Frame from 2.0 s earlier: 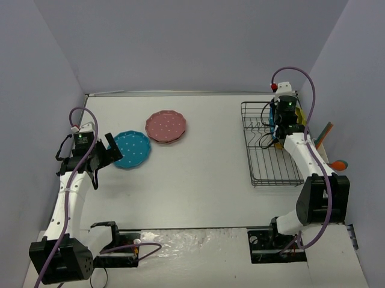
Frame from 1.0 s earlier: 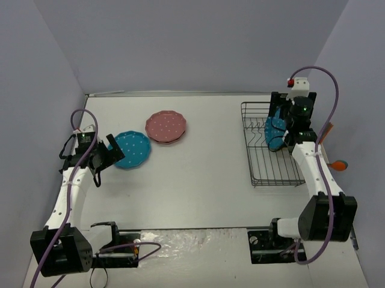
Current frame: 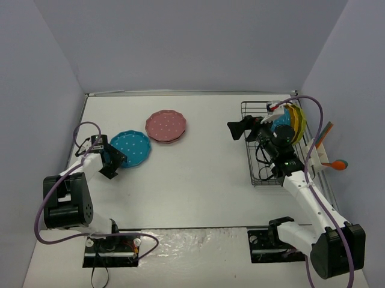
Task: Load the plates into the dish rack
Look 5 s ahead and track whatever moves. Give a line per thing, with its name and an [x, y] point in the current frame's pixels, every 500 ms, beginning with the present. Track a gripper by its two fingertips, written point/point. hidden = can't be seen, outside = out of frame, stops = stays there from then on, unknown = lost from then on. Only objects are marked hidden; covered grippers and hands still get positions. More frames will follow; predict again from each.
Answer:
blue dotted plate: [130, 149] [130, 149] [135, 154] [149, 165] [159, 163] [161, 163] [163, 162] [164, 164] [167, 163] [181, 154] [230, 129]
robot's left gripper: [116, 173]/[124, 162] [119, 168]/[122, 163] [122, 171]/[123, 169] [134, 180]/[135, 178] [144, 175]/[145, 173] [148, 175]/[148, 173] [151, 176]/[151, 174] [152, 178]/[153, 176] [152, 186]/[155, 182] [145, 182]/[155, 167] [119, 159]/[139, 150]
robot's right gripper: [229, 123]/[247, 121] [221, 129]/[238, 125] [197, 143]/[213, 139] [179, 161]/[193, 163] [173, 164]/[186, 168] [171, 163]/[181, 169] [171, 164]/[179, 169] [175, 167]/[178, 169] [177, 167]/[179, 169] [188, 154]/[191, 153] [250, 116]/[255, 116]

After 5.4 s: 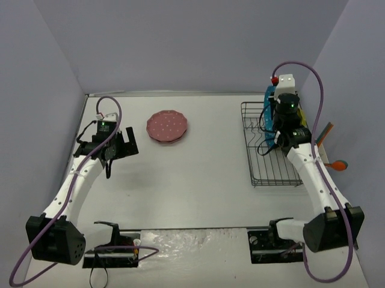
blue dotted plate: [269, 110] [269, 115] [266, 124] [268, 126] stops
pink dotted plate: [167, 125] [167, 125] [167, 125] [167, 125] [167, 125] [167, 125] [167, 125] [166, 126] [164, 128] [162, 132] [161, 133]
robot's left gripper: [112, 155]/[135, 150] [106, 160]/[128, 153] [106, 160]/[128, 153] [108, 160]/[129, 152] [119, 157]/[138, 147] [137, 135]/[152, 125] [149, 139]/[155, 135] [151, 136]/[152, 135] [147, 136]/[148, 135] [144, 141]/[146, 140] [139, 147]/[151, 137]
robot's right gripper: [280, 105]/[285, 105] [281, 109]/[286, 109] [273, 121]/[278, 120] [267, 116]/[283, 116] [267, 99]/[292, 104] [247, 118]/[266, 123] [242, 124]/[261, 128] [241, 128]/[259, 131] [239, 128]/[258, 131] [235, 130]/[253, 133] [232, 132]/[249, 134]

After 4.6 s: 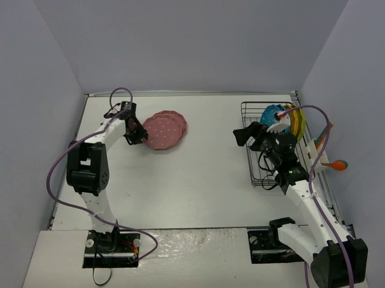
pink dotted plate: [161, 133] [161, 133] [161, 133] [161, 133] [161, 133] [161, 133] [162, 131] [165, 129] [169, 132] stops
robot's left gripper: [143, 142]/[146, 140] [139, 148]/[152, 137] [141, 143]/[152, 132] [145, 141]/[153, 131] [148, 139]/[154, 131] [151, 140]/[153, 137] [150, 138]/[151, 136] [150, 130]/[151, 128] [155, 134]/[156, 131] stops
robot's right gripper: [234, 131]/[252, 133] [231, 132]/[249, 134] [228, 135]/[246, 136] [227, 135]/[245, 135] [225, 136]/[242, 136] [223, 137]/[241, 137] [219, 138]/[236, 138] [198, 136]/[214, 137] [183, 129]/[197, 132] [177, 131]/[187, 133] [181, 131]/[184, 132]

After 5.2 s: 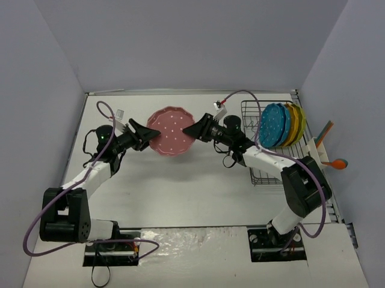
pink dotted plate: [171, 131] [210, 126] [260, 110] [266, 113] [265, 120] [263, 127] stops
pink dotted plate: [167, 127] [167, 127] [167, 127] [167, 127] [167, 127] [167, 127] [167, 127] [167, 127] [167, 127] [168, 134] [169, 140]
robot's left gripper: [157, 138]/[159, 133] [136, 142]/[152, 135] [109, 155]/[132, 150] [106, 157]/[129, 152] [106, 157]/[129, 152] [108, 158]/[130, 153] [122, 156]/[141, 146] [142, 146]/[157, 135] [145, 138]/[156, 130] [150, 135]/[152, 133] [152, 147]/[153, 146]
robot's right gripper: [184, 131]/[187, 132] [224, 120]/[228, 119] [267, 105]/[273, 104] [274, 108]/[280, 107] [268, 118]/[273, 118] [262, 118]/[276, 118] [263, 102]/[287, 104] [236, 113]/[254, 115] [225, 127]/[242, 127] [219, 134]/[235, 133] [197, 147]/[212, 148]

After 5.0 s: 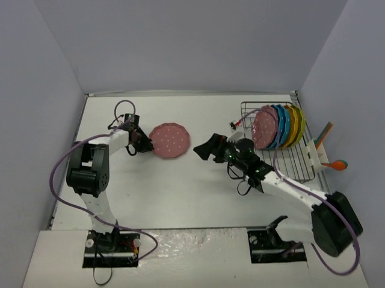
pink dotted plate: [169, 140] [171, 148] [171, 151] [171, 152] [171, 155] [175, 157] [207, 140] [238, 123] [259, 114] [257, 119] [256, 125]
robot's left gripper: [153, 149]/[154, 148] [155, 159]/[156, 157] [156, 158]/[157, 157] [156, 162]/[157, 160] [156, 170]/[157, 168] [151, 172]/[158, 164] [123, 154]/[143, 144] [92, 155]/[118, 149] [93, 160]/[118, 155] stops
robot's right gripper: [194, 148]/[209, 150] [181, 160]/[195, 166] [177, 157]/[189, 165] [176, 154]/[184, 162] [182, 160]/[184, 162] [185, 159]/[188, 161] [201, 132]/[205, 132] [255, 105]/[260, 105] [274, 109]/[279, 109] [267, 112]/[272, 112] [262, 121]/[266, 121]

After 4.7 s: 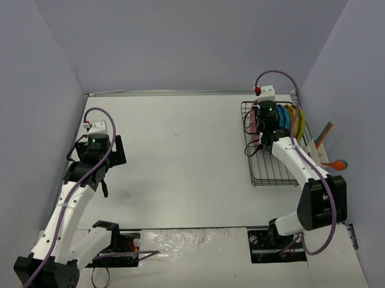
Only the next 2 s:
robot's left gripper: [92, 160]/[118, 155] [92, 160]/[118, 155] [92, 160]/[118, 155] [83, 156]/[110, 149] [77, 164]/[105, 157]
robot's right gripper: [265, 116]/[270, 116] [261, 119]/[267, 119] [258, 110]/[278, 111] [293, 113]/[323, 121] [295, 143]/[324, 150]

